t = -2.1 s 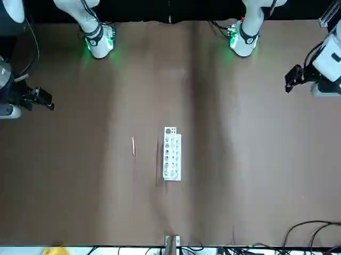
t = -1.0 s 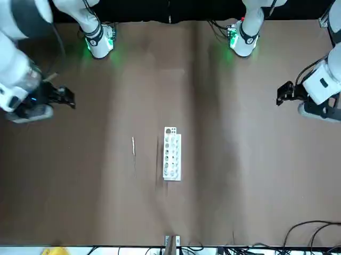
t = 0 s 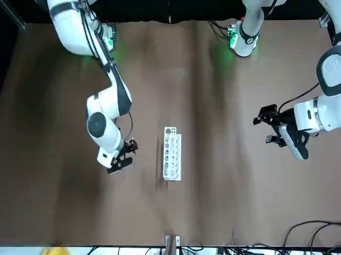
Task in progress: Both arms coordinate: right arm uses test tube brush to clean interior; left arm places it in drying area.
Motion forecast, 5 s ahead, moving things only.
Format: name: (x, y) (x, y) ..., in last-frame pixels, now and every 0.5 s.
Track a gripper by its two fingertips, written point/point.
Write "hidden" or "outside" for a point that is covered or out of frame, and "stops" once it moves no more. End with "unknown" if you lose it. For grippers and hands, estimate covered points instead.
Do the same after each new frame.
thin test tube brush: (134, 155) (134, 155) (134, 155) (134, 155) (134, 155) (135, 155) (135, 154) (134, 156) (139, 154) (146, 149) (155, 144)
left gripper: (135, 152)/(124, 154) (142, 157)/(130, 157) (142, 160)/(133, 159) (139, 161)/(134, 161) (137, 161)/(135, 161) (138, 160)/(136, 160) (138, 158)/(136, 159) (138, 159)/(138, 160) (142, 154)/(142, 156) (148, 148)/(148, 150) (157, 141)/(157, 143)
right gripper: (254, 123)/(266, 141) (257, 124)/(270, 141) (261, 127)/(276, 139) (263, 129)/(279, 136) (261, 128)/(279, 135) (261, 127)/(278, 134) (262, 125)/(280, 132) (266, 124)/(285, 128) (268, 122)/(288, 125) (272, 121)/(292, 123) (276, 122)/(296, 122)

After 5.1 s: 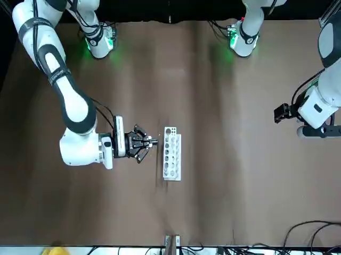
thin test tube brush: (156, 143) (163, 144) (166, 150) (166, 153) (165, 155) (166, 155) (166, 155) (166, 156) (166, 156) (166, 158) (166, 159)
left gripper: (158, 140)/(158, 142) (166, 139)/(166, 141) (168, 149)/(168, 151) (168, 153)/(168, 155) (168, 155)/(168, 157) (168, 154)/(168, 156) (168, 154)/(168, 156) (168, 156)/(168, 158) (168, 155)/(168, 158) (168, 157)/(168, 160) (168, 159)/(168, 161)

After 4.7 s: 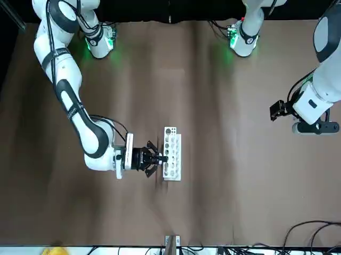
thin test tube brush: (166, 159) (166, 160) (166, 161) (166, 161) (166, 161) (165, 161) (164, 161) (162, 160) (156, 160) (146, 161) (137, 162)
left gripper: (168, 158)/(168, 160) (168, 159)/(168, 161) (167, 160)/(167, 163) (168, 160)/(168, 162) (168, 160)/(168, 162) (167, 160)/(167, 162) (166, 160)/(166, 162) (164, 159)/(164, 161) (158, 160)/(158, 162) (149, 162)/(149, 164) (140, 164)/(140, 166)
right gripper: (272, 120)/(293, 119) (272, 120)/(293, 119) (272, 120)/(293, 119) (272, 120)/(293, 119) (272, 120)/(293, 119) (272, 120)/(293, 119) (273, 120)/(295, 120) (275, 120)/(296, 121) (265, 125)/(281, 131) (247, 132)/(257, 147) (230, 139)/(233, 162)

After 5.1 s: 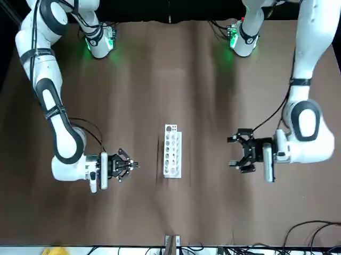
thin test tube brush: (135, 162) (131, 158) (127, 154) (132, 160) stops
left gripper: (139, 164)/(139, 166) (135, 164)/(135, 166) (131, 164)/(131, 166) (134, 168)/(133, 171) (133, 168)/(133, 171) (134, 167)/(134, 169) (129, 167)/(128, 169) (107, 157)/(106, 159) (89, 128)/(88, 129) (78, 109)/(76, 109) (69, 102)/(67, 102)
right gripper: (228, 140)/(230, 164) (208, 147)/(209, 171) (188, 154)/(189, 177) (176, 153)/(177, 177) (170, 152)/(171, 175) (166, 155)/(167, 174) (165, 158)/(166, 172) (165, 160)/(166, 172) (165, 161)/(165, 171) stops

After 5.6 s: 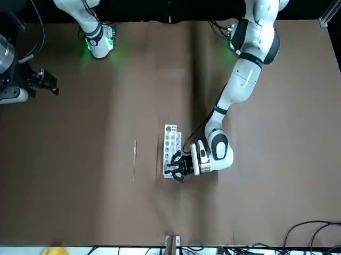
clear glass test tube: (166, 168) (166, 172) (165, 176) (169, 178) (172, 178) (175, 172) (178, 167) (180, 167) (183, 167) (183, 170) (185, 176)
white test tube rack: (172, 152) (172, 157) (172, 160) stops
left gripper: (58, 94)/(56, 94) (51, 98)/(49, 97) (45, 101)/(43, 100) (46, 101)/(44, 100) (46, 101)/(45, 100) (46, 101)/(44, 100) (46, 101)/(45, 100) (47, 101)/(46, 101) stops
right gripper: (166, 165)/(165, 172) (164, 170)/(164, 177) (162, 173)/(164, 181) (166, 178)/(168, 185) (171, 180)/(173, 186) (174, 174)/(175, 181) (177, 170)/(178, 177) (179, 168)/(180, 175) (182, 166)/(181, 174) (181, 168)/(181, 176) (183, 173)/(182, 182)

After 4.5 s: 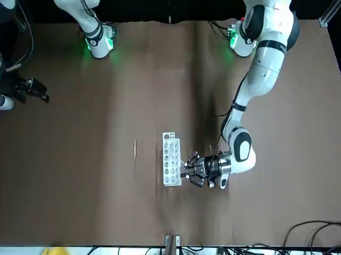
clear glass test tube: (183, 170) (185, 177) (183, 177) (182, 175) (182, 172) stops
right gripper: (181, 168)/(181, 176) (183, 173)/(183, 182) (181, 175)/(181, 183) (181, 171)/(180, 180) (180, 168)/(179, 177) stops

